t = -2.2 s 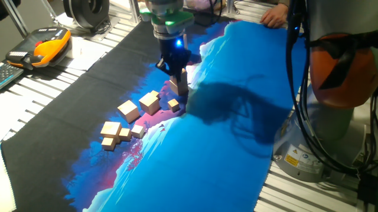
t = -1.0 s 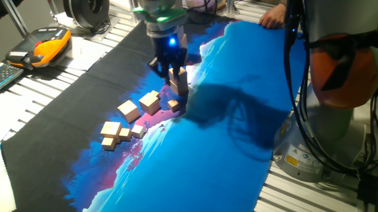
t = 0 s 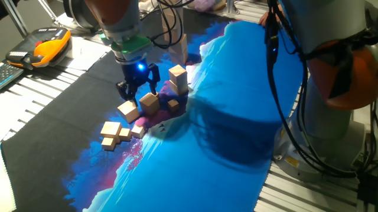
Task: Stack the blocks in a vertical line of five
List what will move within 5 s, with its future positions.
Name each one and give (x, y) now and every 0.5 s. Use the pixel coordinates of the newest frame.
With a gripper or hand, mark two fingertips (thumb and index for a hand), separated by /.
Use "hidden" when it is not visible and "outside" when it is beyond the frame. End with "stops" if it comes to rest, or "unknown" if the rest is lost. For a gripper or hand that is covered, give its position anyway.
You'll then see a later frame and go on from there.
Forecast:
large wooden cube: (149, 104) (149, 104) (150, 104) (151, 104) (151, 104) (150, 104) (151, 101) (160, 90) (170, 79) (175, 74) (180, 66)
large wooden cube: (178, 75) (178, 75) (178, 75) (178, 75) (178, 75) (178, 75) (178, 75) (178, 75) (178, 76) (177, 81) (173, 91)
large wooden cube: (179, 87) (179, 87) (179, 87) (179, 87) (179, 87) (179, 87) (179, 87) (179, 87) (179, 87) (177, 91) (174, 102)
human hand: (259, 24)/(262, 26) (259, 24)/(262, 26) (260, 24)/(263, 26) (260, 24)/(263, 26) (260, 24)/(263, 26) (260, 24)/(263, 26) (259, 23)/(262, 26) (228, 31)/(234, 40) (189, 61)/(197, 76) (184, 76)/(186, 92) (180, 88)/(182, 103)
gripper: (136, 104)/(153, 94) (138, 105)/(154, 94) (140, 105)/(155, 95) (143, 105)/(157, 94) (143, 106)/(157, 95) (144, 106)/(155, 98) (145, 103)/(154, 95) (156, 90)/(166, 83) (167, 78)/(177, 72) stops

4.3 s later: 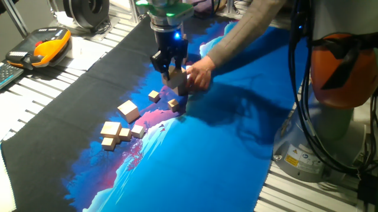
large wooden cube: (173, 77) (178, 69) (184, 61) (183, 59) (174, 65) (171, 66) (167, 70) (161, 73) (161, 74) (162, 77) (161, 80)
large wooden cube: (178, 77) (175, 87) (171, 96) (166, 102) (163, 101) (163, 101) (164, 100) (166, 99) stops
large wooden cube: (179, 87) (175, 98) (172, 108) (168, 114) (167, 113) (167, 113) (167, 112) (169, 110) stops
small wooden cube: (174, 105) hidden hidden hidden hidden hidden hidden (160, 97) stops
human hand: (185, 71)/(187, 88) (182, 83)/(183, 99) (179, 95)/(180, 110) (177, 95)/(177, 107) (168, 89)/(171, 95) (170, 94)/(172, 107) (174, 99)/(171, 115) (174, 99)/(167, 113) (185, 88)/(180, 100) (211, 61)/(214, 68) (244, 27)/(249, 31)
gripper: (168, 78)/(178, 72) (167, 78)/(178, 72) (172, 68)/(184, 63) (178, 58)/(190, 53) (165, 66)/(179, 62) (165, 65)/(178, 60) (163, 68)/(174, 62) (151, 79)/(164, 74) (159, 70)/(170, 65) (159, 73)/(171, 67) (156, 81)/(166, 73)

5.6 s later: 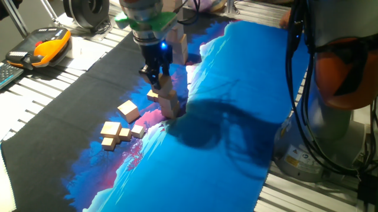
gripper: (158, 87)/(166, 78) (162, 89)/(169, 80) (163, 90)/(170, 81) (163, 91)/(171, 81) (162, 91)/(170, 81) (160, 92)/(172, 78) (158, 83)/(171, 69) (149, 82)/(159, 74) (155, 80)/(158, 78) (156, 79)/(156, 79) (147, 82)/(150, 80)

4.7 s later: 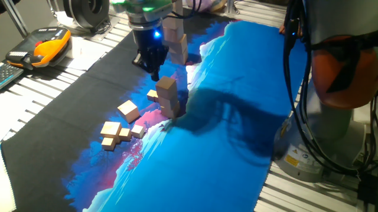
gripper: (156, 79)/(156, 79) (139, 90)/(146, 86) (117, 107)/(137, 99) (108, 112)/(131, 106) (108, 112)/(131, 106) (99, 116)/(122, 111) (95, 122)/(117, 120) (95, 127)/(117, 126) (97, 127)/(119, 125) (97, 129)/(119, 127) (99, 130)/(121, 127)

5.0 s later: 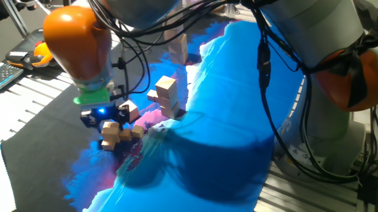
large wooden cube: (167, 87) (167, 87) (167, 87) (167, 87) (167, 87) (167, 87) (174, 77) (177, 76) stops
large wooden cube: (112, 132) (113, 130) (119, 115) (125, 100) (126, 95) (133, 88) (146, 64) (156, 52) (165, 47) (165, 49) (162, 54)
large wooden cube: (168, 99) (168, 99) (168, 99) (168, 99) (168, 99) (168, 99) (175, 88) (178, 87) stops
large wooden cube: (170, 110) (170, 110) (170, 110) (170, 110) (170, 110) (170, 110) (177, 99) stops
human hand: outside outside outside (249, 31)/(253, 37) (209, 64)/(210, 77) (177, 95)/(172, 114) (184, 90)/(177, 104) (186, 86)/(180, 100) (188, 84)/(182, 99) (211, 60)/(210, 70) (239, 29)/(244, 34)
gripper: (99, 130)/(121, 127) (104, 127)/(120, 124) (112, 116)/(128, 111) (119, 99)/(134, 93) (116, 96)/(131, 89) (122, 89)/(137, 81) (136, 67)/(150, 59) (146, 51)/(158, 43) (157, 48)/(166, 40) (157, 53)/(166, 45) (155, 56)/(164, 47)

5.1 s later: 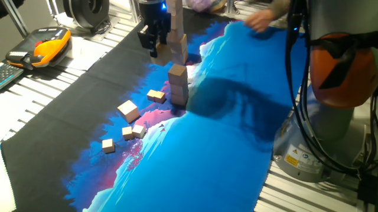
large wooden cube: (161, 55) (161, 54) (171, 56) (174, 62) stops
human hand: (245, 23)/(251, 27) (272, 29)/(274, 32) stops
gripper: (155, 55)/(163, 48) (155, 55)/(164, 47) (165, 59)/(173, 50) (168, 62)/(176, 54) (169, 65)/(177, 56) (170, 65)/(177, 56) (170, 65)/(178, 56) (169, 65)/(179, 55) (166, 59)/(177, 48) (152, 56)/(167, 47) (145, 74)/(153, 69)

